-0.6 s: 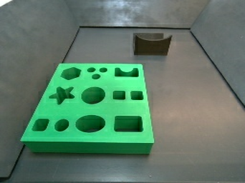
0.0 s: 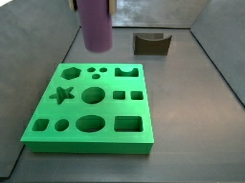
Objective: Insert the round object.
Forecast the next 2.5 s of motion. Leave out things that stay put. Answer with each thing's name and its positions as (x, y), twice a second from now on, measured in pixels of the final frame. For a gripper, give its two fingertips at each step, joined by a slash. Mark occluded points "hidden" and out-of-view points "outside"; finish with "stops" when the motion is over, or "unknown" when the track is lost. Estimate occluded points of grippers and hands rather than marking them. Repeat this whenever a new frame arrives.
purple cylinder: (96, 17) (93, 39) (91, 59) (93, 70) (94, 77) (92, 83)
robot gripper: (73, 10)/(112, 15) (74, 36)/(108, 43) (75, 55)/(105, 65) (77, 65)/(106, 74) (78, 73)/(107, 82) (77, 79)/(103, 88)

